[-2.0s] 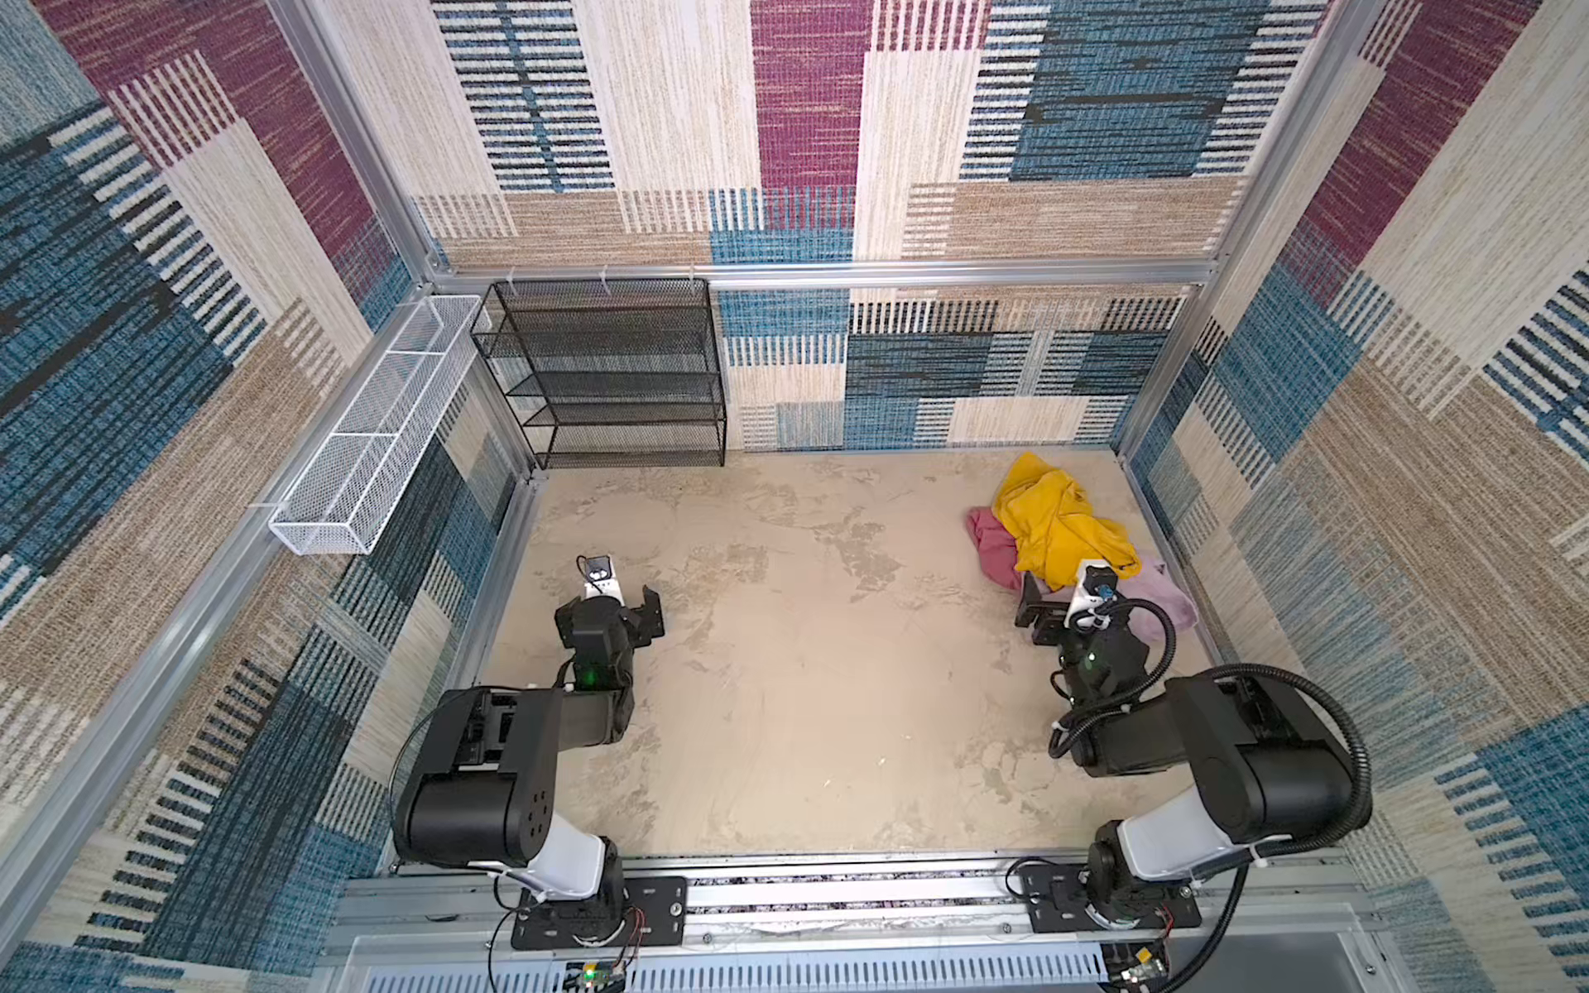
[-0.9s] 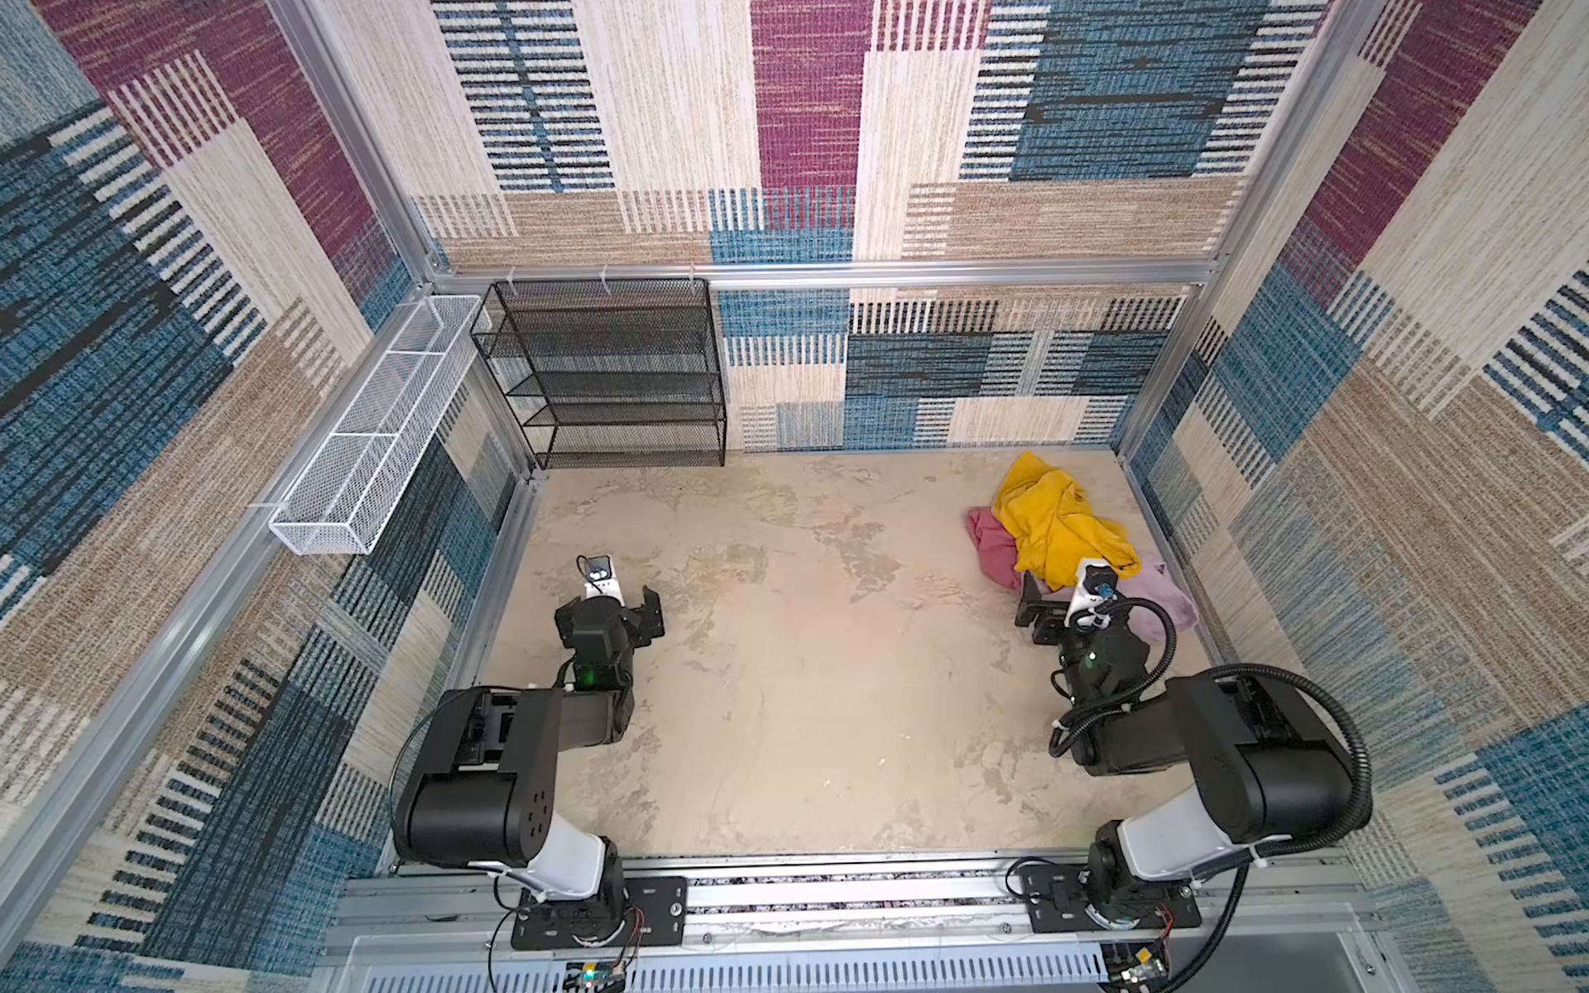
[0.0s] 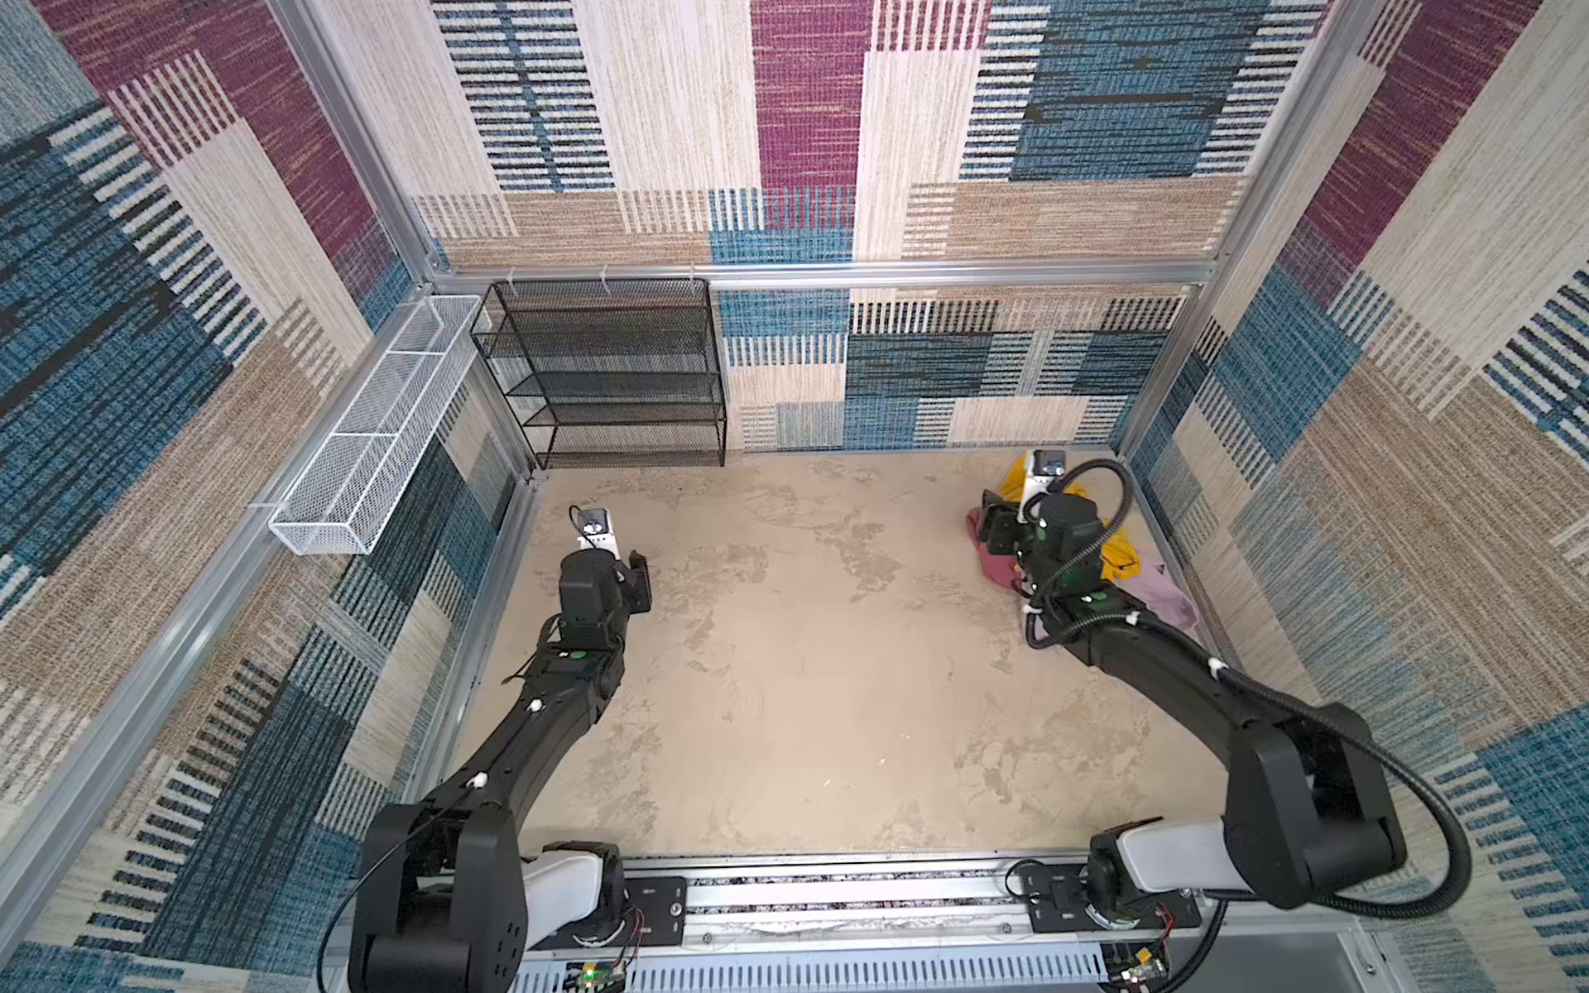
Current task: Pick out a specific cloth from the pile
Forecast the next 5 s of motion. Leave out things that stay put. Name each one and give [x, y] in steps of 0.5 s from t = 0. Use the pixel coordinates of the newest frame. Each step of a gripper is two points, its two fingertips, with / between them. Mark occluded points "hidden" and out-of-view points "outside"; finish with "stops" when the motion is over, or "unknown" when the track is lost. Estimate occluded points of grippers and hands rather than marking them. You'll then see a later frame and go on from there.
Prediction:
dusty red cloth: [1025, 561] [1025, 561] [1025, 561] [1025, 561] [1025, 561] [1033, 561] [1030, 542] [1019, 516] [1001, 490] [1002, 452] [975, 455]
yellow cloth: [1060, 524] [1060, 524] [1060, 524] [1059, 524] [1058, 524] [1067, 525] [1083, 525] [1085, 518] [1095, 510] [1113, 513] [1115, 514]
lilac cloth: [1100, 593] [1100, 593] [1100, 593] [1100, 593] [1100, 593] [1100, 593] [1090, 585] [1072, 574] [1066, 558] stops
robot's left gripper: [594, 560]/[633, 555] [615, 573]/[650, 570] [617, 576]/[651, 573] [617, 576]/[652, 573] [617, 576]/[652, 573] [616, 576]/[651, 573] [617, 576]/[651, 573] [619, 577]/[653, 574] [619, 577]/[653, 574] [619, 577]/[652, 574] [642, 562]/[672, 557]
robot's right gripper: [986, 494]/[1034, 495] [956, 516]/[981, 517] [966, 527]/[991, 529] [965, 521]/[991, 522] [977, 525]/[982, 525] [994, 504]/[996, 504] [1020, 461]/[1022, 461] [1038, 420]/[1040, 421] [1048, 385]/[1050, 385] [1050, 342]/[1052, 342] [1015, 326]/[1017, 326]

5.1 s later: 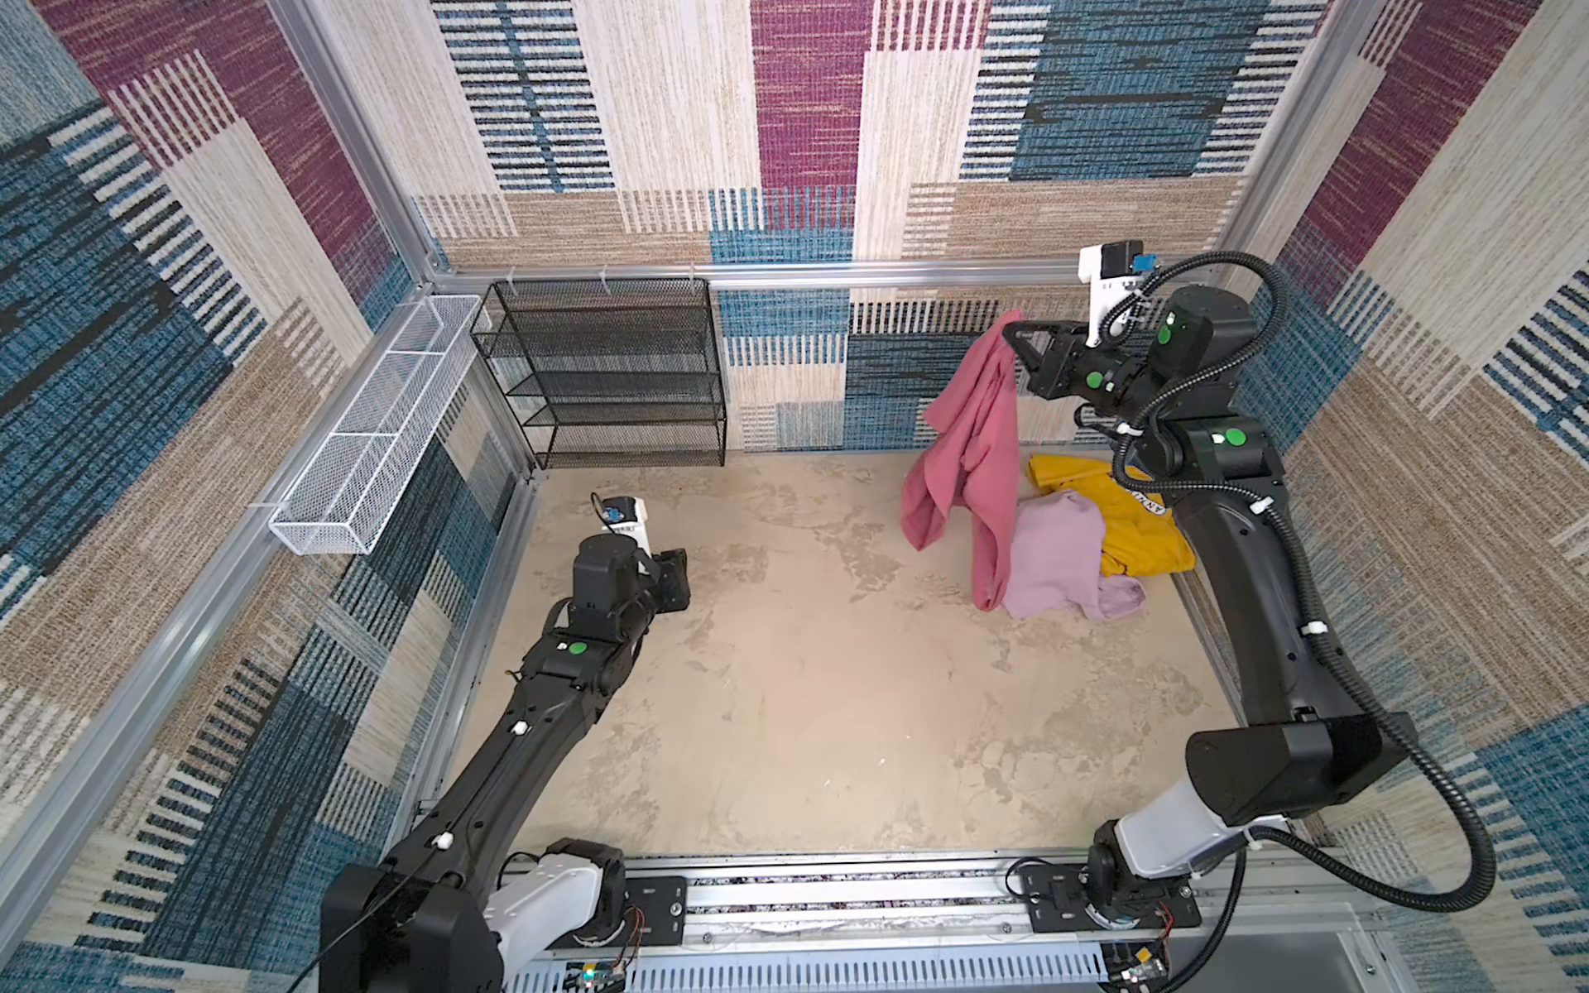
dusty red cloth: [971, 457] [882, 468] [791, 509] [706, 523] [692, 583] [685, 598] [670, 611] stops
robot's left gripper: [654, 558]/[683, 553] [616, 566]/[650, 557] [584, 603]/[622, 592] [564, 619]/[603, 607] [567, 646]/[603, 633] [552, 674]/[588, 659] [562, 686]/[597, 673] [644, 654]/[673, 645] [714, 600]/[745, 596] [739, 595]/[772, 593] [766, 596]/[799, 597]
robot's right gripper: [1006, 328]/[1007, 328] [911, 348]/[913, 347] [784, 392]/[785, 391] [691, 424]/[691, 423] [648, 506]/[649, 505] [625, 550]/[636, 542] [633, 537]/[649, 526] [738, 539]/[762, 528] [856, 535]/[883, 531] [912, 552]/[942, 550] [938, 551]/[969, 552]

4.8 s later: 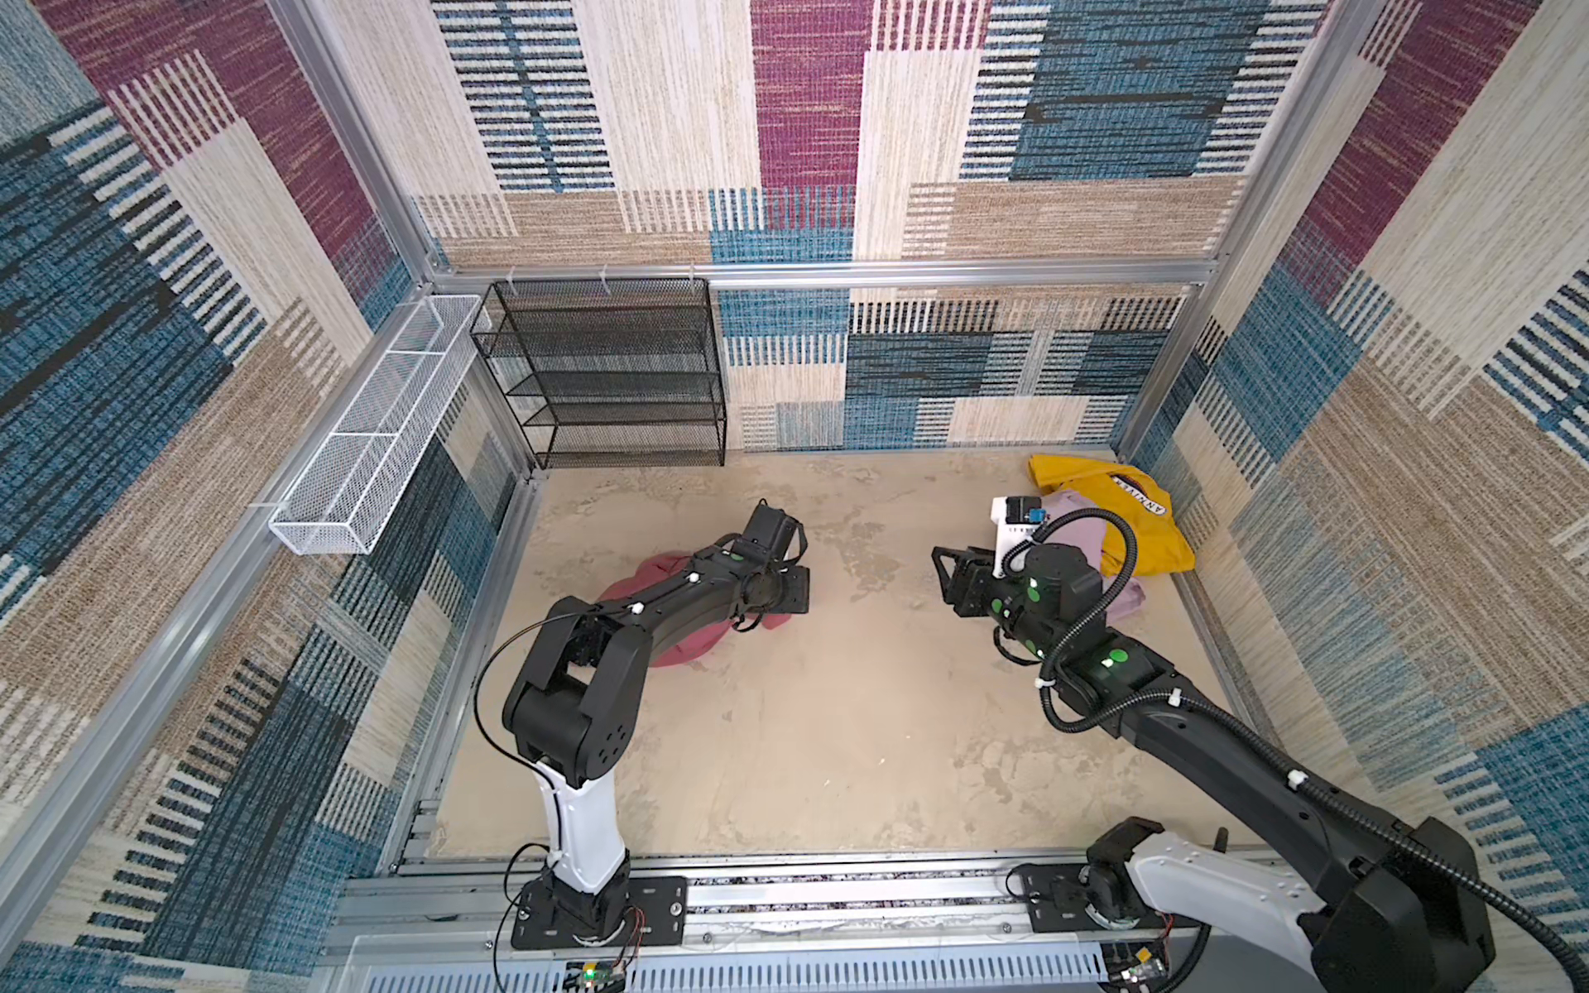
dusty red cloth: [670, 611] [670, 611] [670, 611] [675, 608] [693, 598] [699, 592] [698, 593] stops
robot's left gripper: [773, 593]/[806, 594] [768, 602]/[799, 604] [783, 598]/[787, 598] [783, 549]/[785, 549] [770, 502]/[773, 502] [727, 507]/[729, 507] [665, 566]/[668, 565] [639, 600]/[642, 599] [611, 605]/[635, 593] [727, 600]/[748, 599] [756, 616]/[775, 618]

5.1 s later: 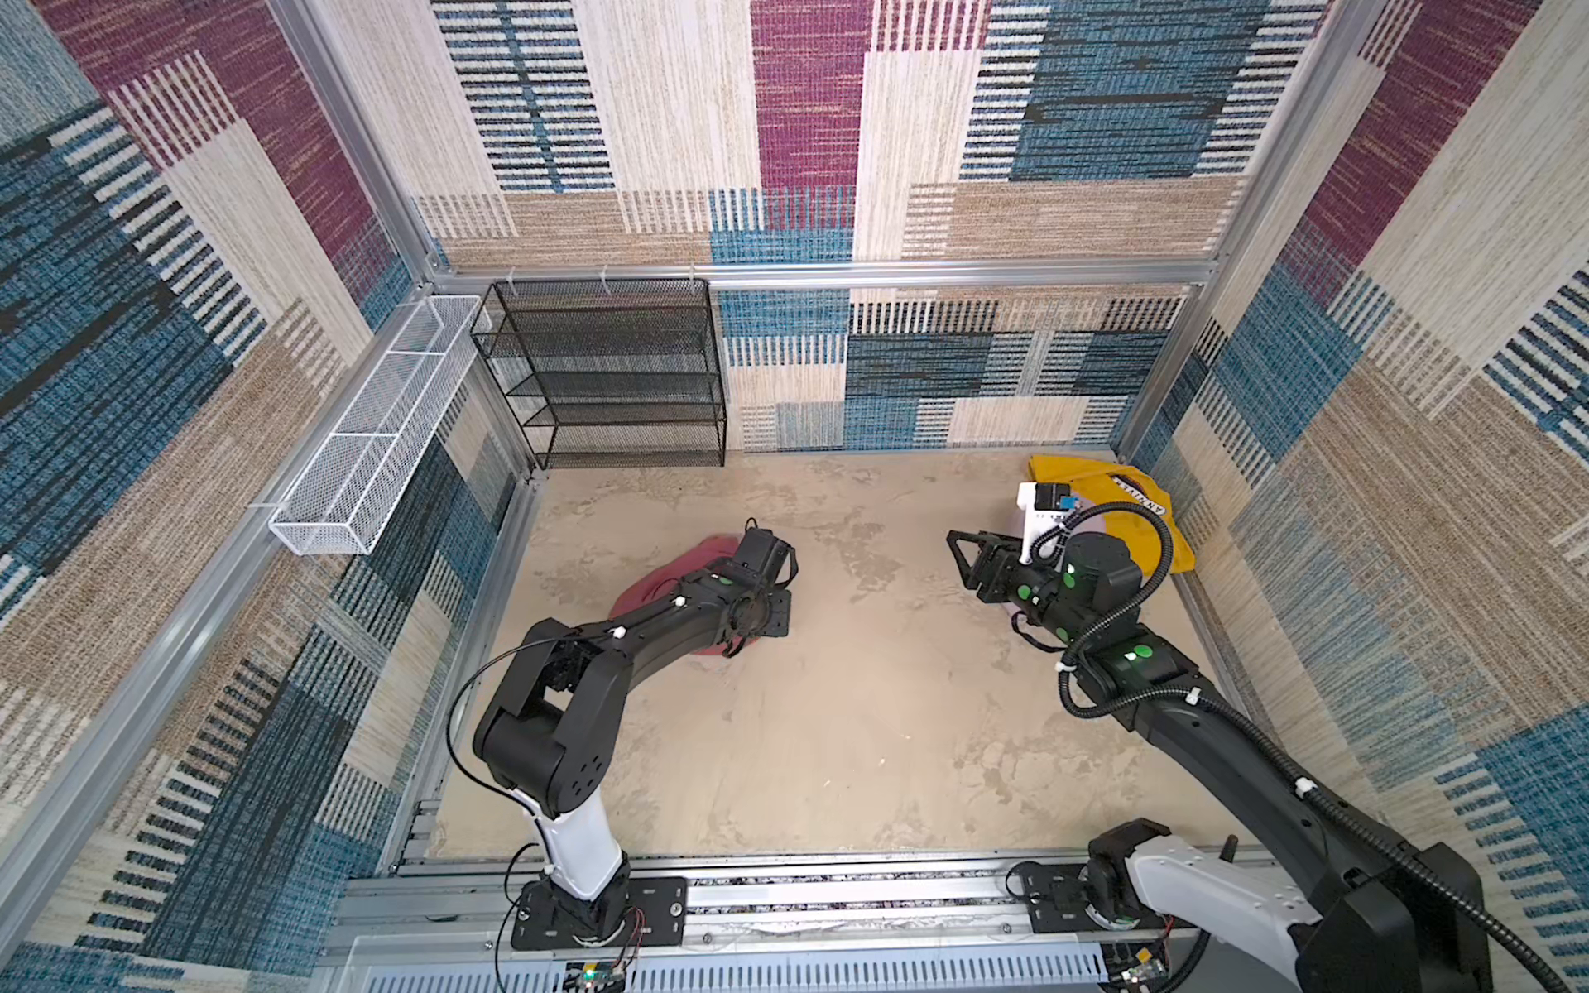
robot's left gripper: [759, 613]/[777, 614] [748, 620]/[768, 622] [756, 625]/[763, 626] [754, 593]/[755, 594] [666, 581]/[667, 581] [655, 606]/[657, 605] [645, 590]/[661, 584] [686, 595]/[700, 592] [686, 601]/[696, 598] [666, 591]/[682, 586] [625, 585]/[664, 578]
robot's right gripper: [950, 535]/[977, 536] [951, 532]/[980, 533] [953, 532]/[981, 532] [954, 531]/[982, 532] [954, 530]/[982, 531] [955, 526]/[983, 527] [959, 525]/[987, 525] [958, 538]/[986, 539] [959, 541]/[986, 542] [954, 546]/[997, 548] [1012, 546]/[1078, 553]

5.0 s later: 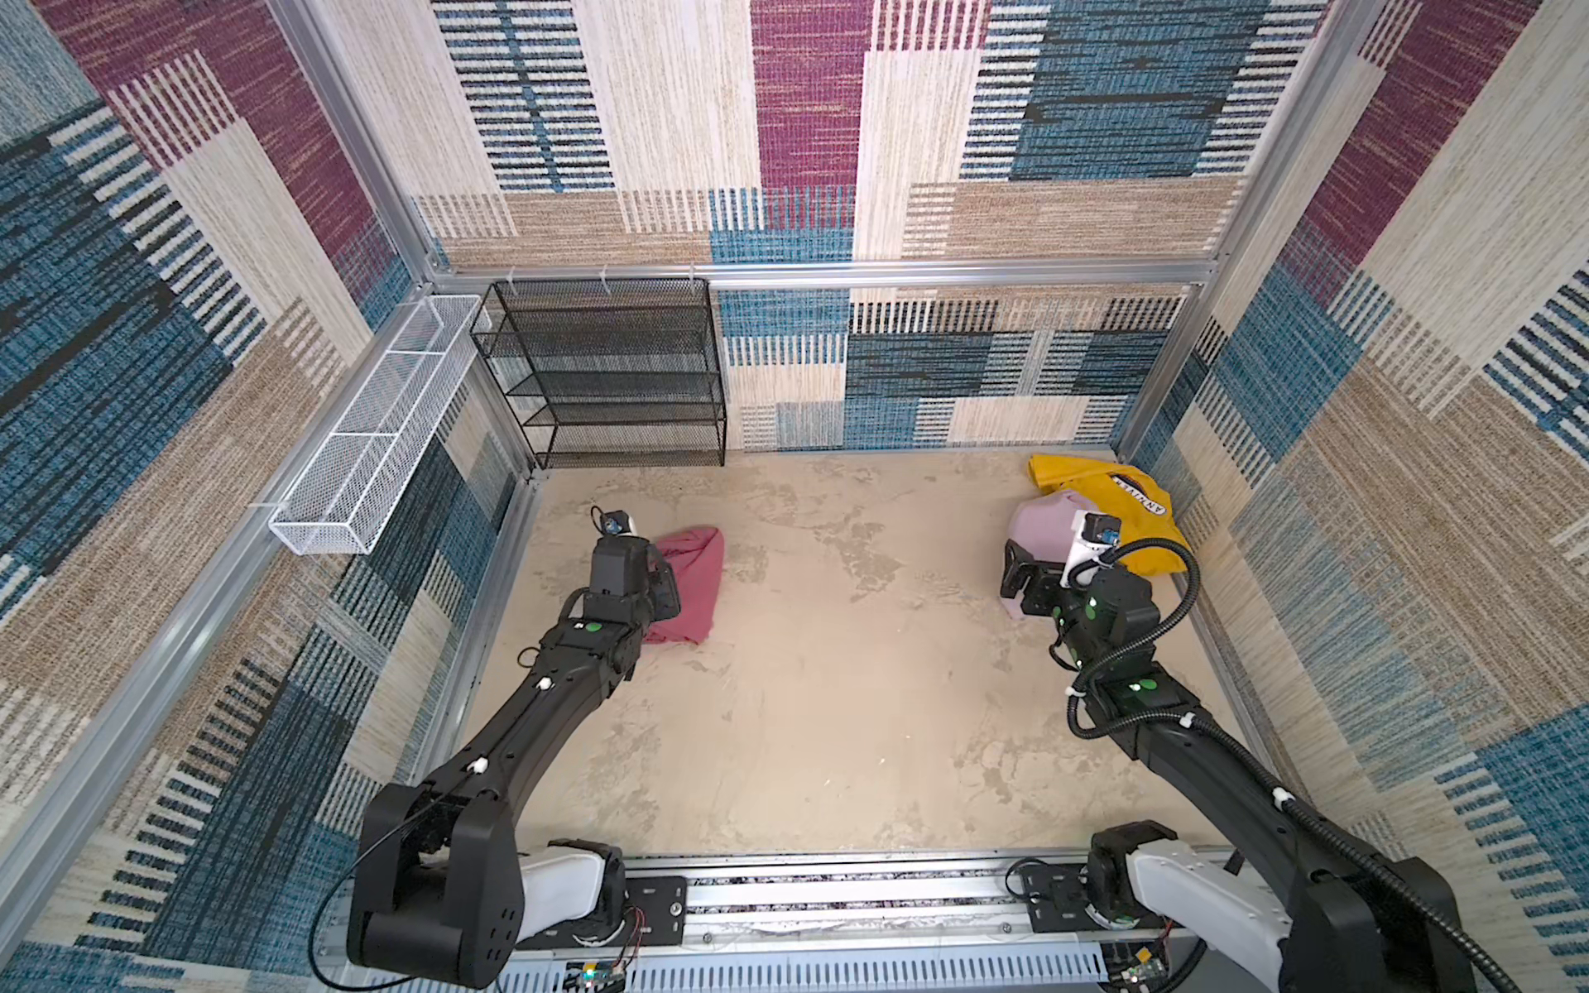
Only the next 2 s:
robot's left gripper: [628, 584]/[666, 575] [615, 594]/[656, 591] [620, 596]/[659, 597] [605, 601]/[644, 599] [606, 598]/[646, 595]
robot's right gripper: [1009, 544]/[1075, 550] [1034, 573]/[1101, 583] stops

